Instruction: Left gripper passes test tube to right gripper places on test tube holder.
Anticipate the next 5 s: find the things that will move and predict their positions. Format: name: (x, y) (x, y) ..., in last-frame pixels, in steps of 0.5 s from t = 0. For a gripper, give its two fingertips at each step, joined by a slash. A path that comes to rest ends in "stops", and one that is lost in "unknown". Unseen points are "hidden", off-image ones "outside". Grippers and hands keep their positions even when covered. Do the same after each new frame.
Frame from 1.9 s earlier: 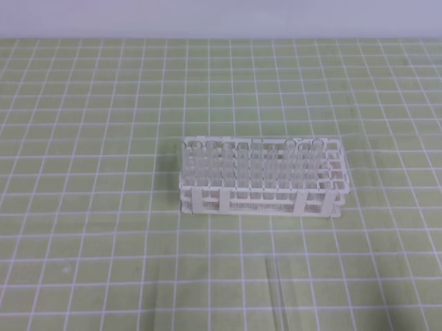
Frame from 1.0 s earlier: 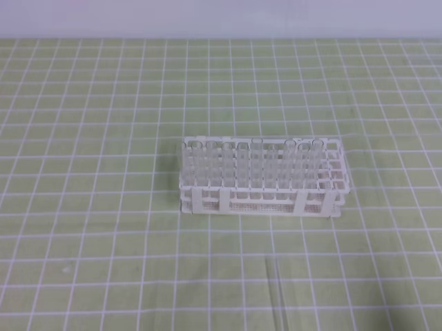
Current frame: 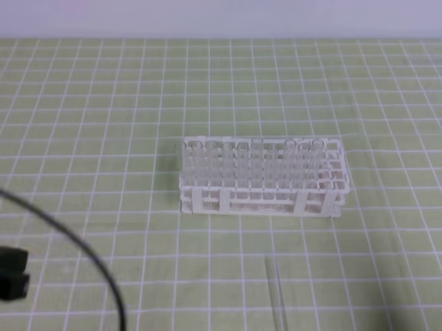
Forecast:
clear glass test tube: (277, 298) (277, 298) (277, 298) hidden hidden hidden hidden hidden hidden (251, 248) (240, 260)
left gripper: outside (260, 284)/(224, 307) (280, 296)/(239, 316) (296, 308)/(251, 323) (300, 316)/(254, 326) (305, 324)/(257, 328) (292, 330)/(272, 330) (291, 312)/(277, 313) (259, 290)/(259, 299) (214, 285)/(227, 301) (200, 282)/(211, 300)

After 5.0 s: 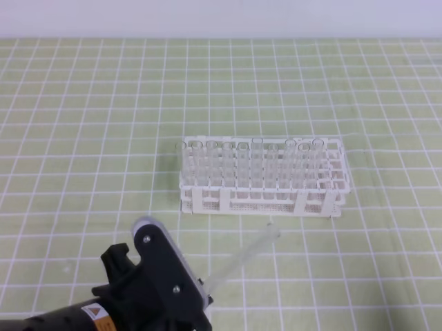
clear glass test tube: (240, 260) (275, 269) (300, 284) (324, 299) (348, 312) (370, 311) (381, 297) (390, 286) (401, 282) (400, 280) (401, 279)
left gripper: (200, 282)/(211, 300) (241, 288)/(251, 308) (264, 303)/(274, 316) (288, 319)/(297, 324) (311, 330)/(319, 330) (334, 330)/(340, 330) (349, 323)/(354, 330) (362, 316)/(366, 330) (378, 314)/(381, 330) (376, 311)/(385, 330) (375, 305)/(389, 329)
right gripper: outside outside outside outside outside (405, 240)/(385, 284) (398, 236)/(381, 274) (393, 234)/(379, 266) (394, 232)/(380, 263) (397, 229)/(384, 253) (398, 229)/(385, 252)

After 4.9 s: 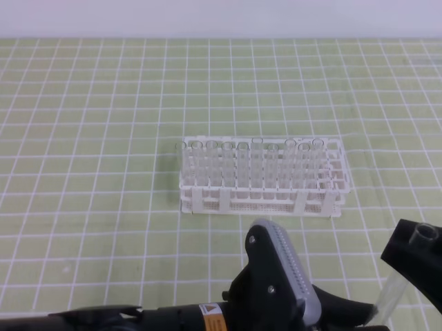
clear glass test tube: (401, 279) (398, 279) (402, 274) (404, 270) (405, 268) (415, 255) (427, 231) (440, 178) (386, 133) (347, 123) (339, 135)
left gripper: (376, 309)/(387, 330) (369, 292)/(394, 326) (332, 270)/(362, 310) (164, 264)/(168, 284) (62, 300)/(63, 317) (53, 311)/(57, 330) (54, 311)/(57, 330) (54, 311)/(57, 330) outside outside outside
right gripper: (398, 228)/(385, 252) (396, 230)/(384, 254) (401, 221)/(389, 241) (406, 216)/(392, 235) (407, 214)/(394, 233) (421, 200)/(405, 217) (436, 179)/(419, 195) (440, 124)/(421, 141) (390, 82)/(369, 92) (354, 74)/(334, 81) (347, 88)/(328, 94)

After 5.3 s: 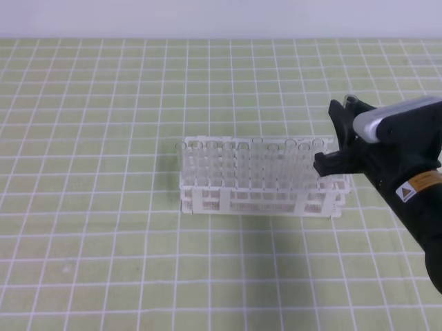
clear glass test tube: (343, 143) (336, 146) (339, 152) (340, 157) (340, 161) (338, 168) (335, 177) (334, 181) stops
right gripper: (353, 100)/(334, 105) (346, 105)/(327, 110) (349, 111)/(330, 116) (350, 116)/(331, 121) (351, 120)/(330, 126) (368, 102)/(348, 110) (397, 68)/(379, 80) outside outside outside outside

